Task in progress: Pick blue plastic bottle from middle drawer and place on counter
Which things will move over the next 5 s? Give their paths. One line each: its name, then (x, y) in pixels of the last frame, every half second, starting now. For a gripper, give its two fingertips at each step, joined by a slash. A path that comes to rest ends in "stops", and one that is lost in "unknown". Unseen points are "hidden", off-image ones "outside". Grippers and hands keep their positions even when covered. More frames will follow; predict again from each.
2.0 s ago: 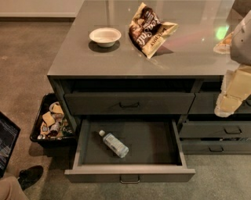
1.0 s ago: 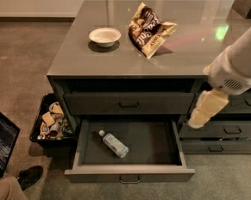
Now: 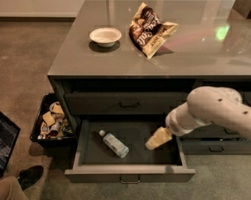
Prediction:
robot gripper: (149, 147)/(168, 117) (134, 139)/(153, 115) (128, 138)/(146, 116) (126, 141)/(144, 118) (124, 146)/(140, 122) (119, 151)/(135, 127) (114, 157)/(129, 134) (109, 160)/(123, 137) (104, 160)/(118, 137) (106, 153)/(116, 139) (107, 150)/(115, 138)

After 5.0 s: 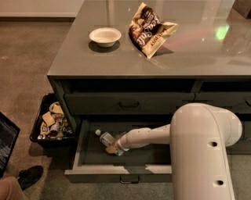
blue plastic bottle: (110, 143) (117, 139) (124, 136) (131, 132) (138, 128) (144, 123) (148, 116) (145, 90) (141, 71) (137, 56) (136, 53)
robot gripper: (107, 150)/(115, 138) (115, 147)/(123, 133) (124, 144)/(130, 129) (132, 140)/(137, 124) (139, 137)/(144, 120) (146, 132)/(150, 114) (150, 125)/(154, 105) (147, 100)/(152, 78) (143, 82)/(149, 61) (138, 67)/(144, 49) (137, 63)/(143, 46)

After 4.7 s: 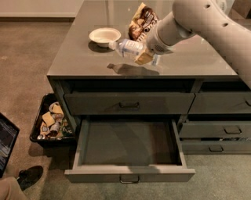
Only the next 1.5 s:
blue plastic bottle: (135, 52) (136, 53) (137, 55) (137, 57)

